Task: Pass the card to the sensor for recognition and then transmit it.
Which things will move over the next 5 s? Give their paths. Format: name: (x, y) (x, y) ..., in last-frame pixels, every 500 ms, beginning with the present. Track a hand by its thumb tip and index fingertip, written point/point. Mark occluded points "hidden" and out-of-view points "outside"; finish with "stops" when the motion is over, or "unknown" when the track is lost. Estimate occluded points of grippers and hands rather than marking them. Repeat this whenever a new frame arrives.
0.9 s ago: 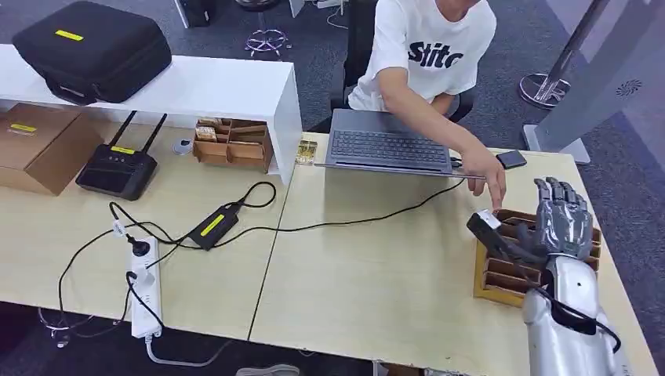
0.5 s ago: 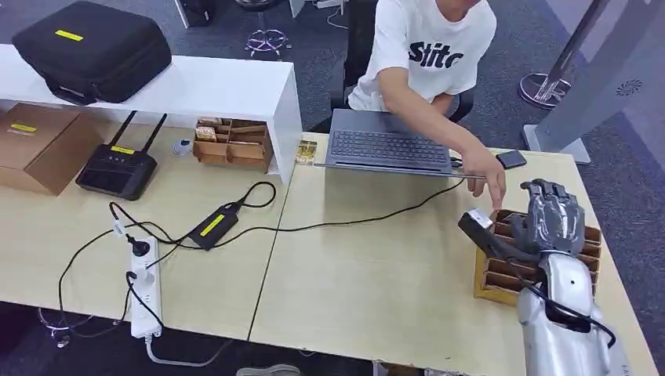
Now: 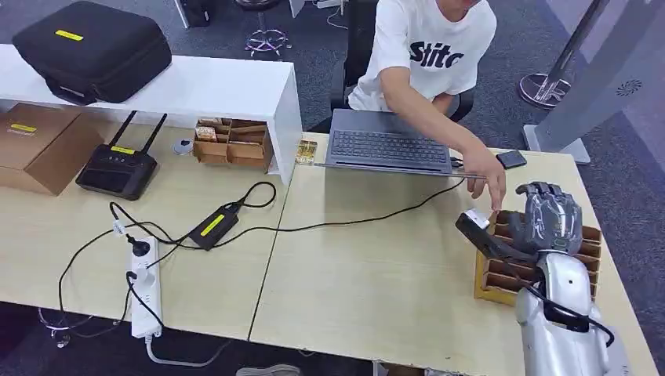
human hand on the left: (475, 196)/(496, 212) (475, 197)/(496, 212) (483, 202)/(501, 220) (490, 207)/(506, 228) (490, 198)/(507, 211) (485, 182)/(506, 197) (480, 187)/(500, 205) (479, 205)/(492, 227) (482, 206)/(499, 224) (485, 211)/(513, 221) (486, 209)/(515, 217)
right robot hand: (513, 216)/(519, 190) (509, 224)/(524, 180) (514, 226)/(534, 173) (519, 227)/(544, 167) (523, 224)/(564, 160) (519, 232)/(555, 166) (508, 241)/(533, 181) (510, 244)/(531, 184) (516, 239)/(535, 183) (519, 232)/(534, 188) (527, 219)/(530, 209)

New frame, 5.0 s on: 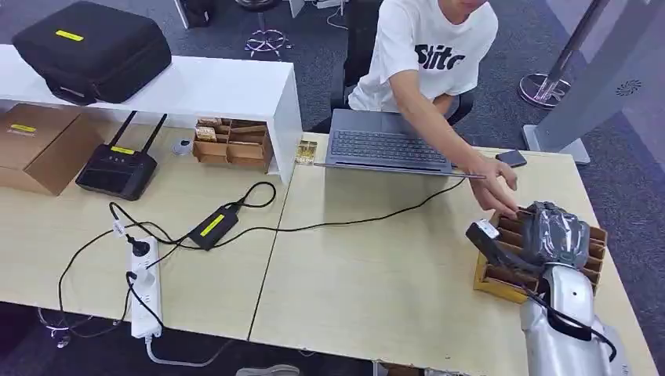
small printed card: (531, 214) (531, 215) (544, 196) (546, 156) (539, 104) (483, 101) (427, 99) (342, 128) (309, 148) (308, 154) (306, 155)
human hand on the left: (486, 209)/(515, 217) (457, 127)/(478, 127) (422, 102)/(439, 104) (445, 102)/(453, 93) (505, 117)/(502, 89) (463, 109)/(464, 100) (421, 101)/(426, 110) (344, 119)/(338, 125) (318, 139)/(307, 143) (320, 149)/(307, 153) (317, 152)/(303, 156)
right robot hand: (527, 219)/(530, 209) (527, 220)/(530, 210) (547, 200)/(552, 187) (554, 160)/(559, 145) (552, 107)/(555, 90) (493, 105)/(494, 87) (433, 103)/(433, 84) (415, 144)/(410, 86) (493, 167)/(491, 114) outside outside

